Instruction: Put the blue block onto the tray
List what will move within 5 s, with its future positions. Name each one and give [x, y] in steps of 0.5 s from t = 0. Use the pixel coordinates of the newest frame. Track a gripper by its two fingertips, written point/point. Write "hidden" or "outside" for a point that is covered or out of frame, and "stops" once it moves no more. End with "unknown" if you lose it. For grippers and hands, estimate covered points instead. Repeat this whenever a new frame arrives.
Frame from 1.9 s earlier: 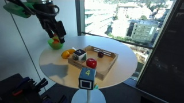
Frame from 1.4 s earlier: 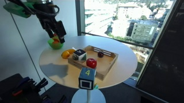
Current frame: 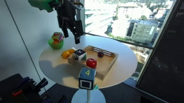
gripper: [77, 44]/[67, 38] [82, 48]/[70, 42] [86, 56]/[73, 50] [92, 61]/[77, 55] [94, 65]/[79, 59] [94, 65]/[79, 59] [94, 67]/[78, 62] [96, 70]/[81, 65] [98, 71]/[82, 67] [97, 74]/[81, 71] [96, 77]/[80, 73]

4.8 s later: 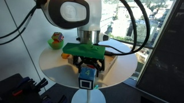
blue soft block with number 4: [87, 78] [88, 78] [88, 78] [88, 78] [88, 78] [87, 75] [93, 68] [99, 61] [102, 60] [104, 60] [104, 61]
gripper: [97, 76]/[81, 73] [96, 77]/[80, 73] [95, 78]/[79, 74] [95, 78]/[83, 76] [90, 78]/[85, 77] [89, 72]/[85, 72] [94, 64]/[91, 64] [100, 57]/[97, 57] [104, 56]/[101, 56] [108, 58]/[102, 56] [112, 58]/[99, 55]

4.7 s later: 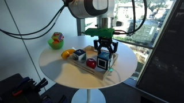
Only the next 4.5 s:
gripper: [110, 58]/[100, 56] [111, 58]/[99, 54] [108, 55]/[97, 51] [104, 55]/[94, 50] [97, 51]/[87, 46] [88, 49]/[78, 44] [78, 45]/[69, 40] [72, 40]/[63, 36] [69, 36]/[60, 32] [69, 34]/[60, 31]

